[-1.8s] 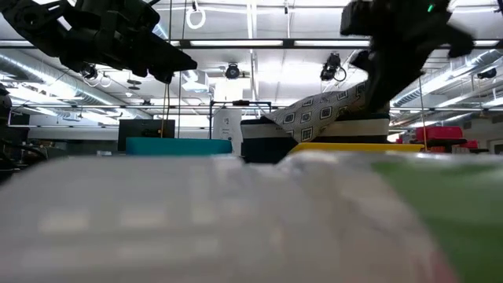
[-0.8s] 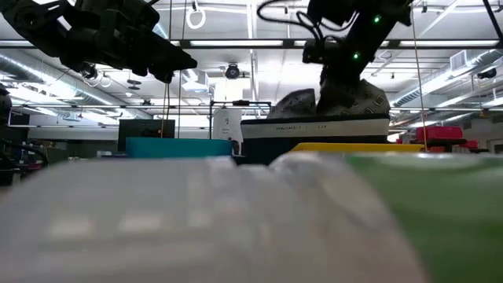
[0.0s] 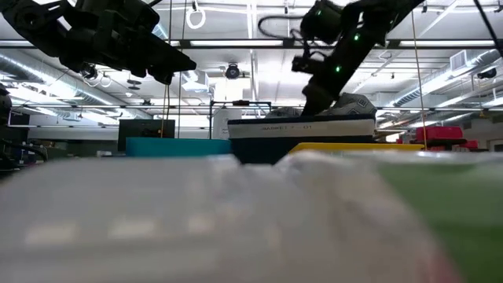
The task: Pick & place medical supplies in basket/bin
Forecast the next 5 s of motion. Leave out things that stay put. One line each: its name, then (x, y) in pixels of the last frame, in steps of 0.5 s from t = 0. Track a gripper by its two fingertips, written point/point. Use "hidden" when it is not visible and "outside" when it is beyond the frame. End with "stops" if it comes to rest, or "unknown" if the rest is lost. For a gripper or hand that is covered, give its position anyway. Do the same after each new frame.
grey patterned cloth: (322, 121) (332, 123) (342, 125) (364, 124) (376, 123) stops
navy and white fabric basket: (302, 145) (314, 145) (326, 145) (347, 145) (358, 145) stops
robot's left gripper: (196, 65)/(189, 60) (196, 66)/(189, 61) (196, 64)/(189, 59) (196, 65)/(189, 60) (196, 64)/(189, 59) (190, 54)/(180, 47) (183, 78)/(165, 68) (176, 86)/(153, 75) (172, 95)/(149, 86) (171, 101)/(149, 93) (173, 111)/(151, 104)
robot's right gripper: (301, 122)/(301, 122) (305, 109)/(305, 109) (350, 143)/(350, 143) (407, 139)/(407, 139) (386, 118)/(386, 118) (334, 68)/(334, 68) (338, 39)/(335, 41) (348, 43)/(334, 52) (357, 87)/(335, 97) (395, 74)/(358, 95) (420, 163)/(376, 157)

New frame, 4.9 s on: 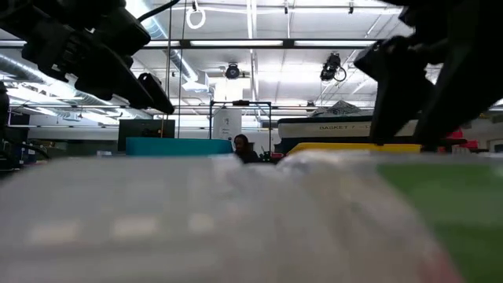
white gauze roll: hidden hidden hidden (373, 131) (351, 122) hidden hidden hidden hidden hidden hidden
robot's left gripper: (173, 110)/(151, 103) (174, 109)/(152, 102) (178, 100)/(155, 91) (178, 98)/(155, 88) (176, 96)/(150, 85) (171, 107)/(144, 96) (152, 110)/(114, 99) (129, 133)/(77, 130) (126, 184)/(69, 192) (128, 190)/(104, 196) (146, 166)/(139, 168)
robot's right gripper: (417, 145)/(373, 144) (404, 201)/(370, 187) (406, 224)/(385, 215) (395, 152)/(388, 151) (358, 115)/(356, 113) (352, 161)/(349, 158) (346, 153)/(333, 143) (345, 137)/(332, 130) (348, 137)/(336, 129) stops

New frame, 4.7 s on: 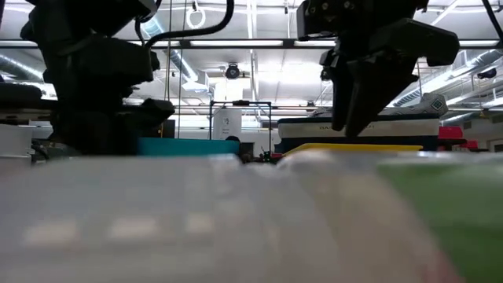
white gauze roll: hidden hidden (229, 81) (284, 52) (328, 103) hidden hidden hidden hidden hidden hidden
robot's left gripper: (130, 184)/(122, 186) (182, 132)/(176, 134) (234, 71)/(228, 71) (295, 47)/(293, 45) (337, 98)/(336, 97) (333, 118)/(327, 113) (301, 113)/(280, 103) (214, 47)/(185, 28) (179, 30)/(151, 15) (176, 27)/(149, 13) (175, 29)/(147, 15)
robot's right gripper: (350, 137)/(337, 130) (336, 129)/(323, 124) (304, 47)/(294, 53) outside outside outside outside (285, 29)/(271, 53) (227, 73)/(216, 112) (184, 196)/(187, 193) (196, 235)/(194, 216)

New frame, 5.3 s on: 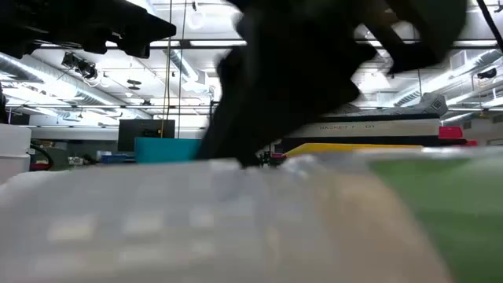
white gauze roll: (98, 200) (98, 200) (95, 200) (94, 102) (143, 40) (266, 69) hidden hidden hidden hidden hidden
robot's left gripper: (174, 28)/(146, 14) (174, 27)/(146, 13) (175, 27)/(147, 14) (174, 31)/(146, 18) (172, 29)/(141, 13) (169, 21)/(134, 3) (169, 22)/(135, 4) (171, 30)/(139, 15) (178, 74)/(157, 65) (126, 110)/(87, 99) (54, 106)/outside
robot's right gripper: (203, 181)/(197, 165) (133, 169)/(139, 161) (115, 226)/(123, 206) (132, 206)/(133, 203) outside (269, 48)/(268, 50) (323, 150)/(323, 150) (327, 155)/(325, 155) (316, 111)/(307, 113) (319, 105)/(306, 105) (320, 105)/(308, 105)

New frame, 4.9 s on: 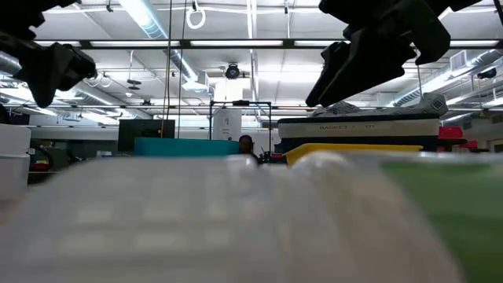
white plastic container: (6, 163) (6, 163) (6, 163) (23, 157) (85, 128) (141, 115) (171, 120) hidden hidden hidden hidden
robot's left gripper: (50, 103)/outside (42, 136)/outside (55, 156)/outside (39, 153)/outside (105, 127)/(78, 128) (158, 84)/(149, 86) (185, 122)/(179, 124) (191, 134)/(176, 133) (203, 104)/(174, 94) (219, 109)/(172, 125) (254, 157)/(200, 190)
robot's right gripper: (320, 105)/(307, 105) (319, 104)/(308, 106) (319, 104)/(308, 106) (319, 104)/(308, 106) (318, 103)/(307, 105) (316, 101)/(306, 104) (310, 92)/(299, 95) (313, 101)/(298, 102) (290, 128)/(274, 119) (310, 116)/(293, 105) (328, 121)/(307, 110)

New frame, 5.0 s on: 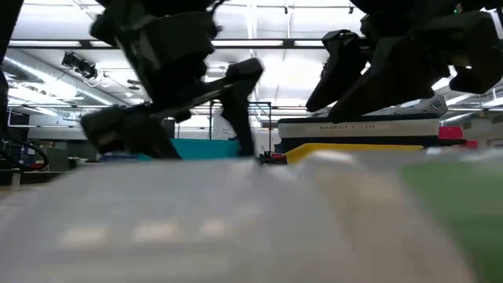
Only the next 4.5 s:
small white tape roll: hidden hidden hidden hidden (215, 132) (204, 147) hidden hidden hidden hidden
white and green plastic packet: (286, 225) (296, 224) (296, 224) (296, 224) (296, 224) (296, 224) (296, 224) (296, 224) (297, 224) (303, 223)
robot's left gripper: (254, 157)/(200, 190) (271, 171)/(222, 199) (243, 187)/(214, 199) (240, 172)/(214, 186) (231, 113)/(218, 121) (204, 148)/(195, 155) (199, 155)/(176, 164) (216, 104)/(192, 104) (223, 82)/(201, 78) (222, 80)/(199, 75)
robot's right gripper: (328, 121)/(307, 110) (333, 125)/(312, 114) (333, 125)/(312, 115) (335, 125)/(313, 116) (334, 123)/(313, 115) (337, 119)/(313, 114) (342, 115)/(315, 114) (467, 36)/(366, 96) outside/(395, 211) outside/(396, 191)

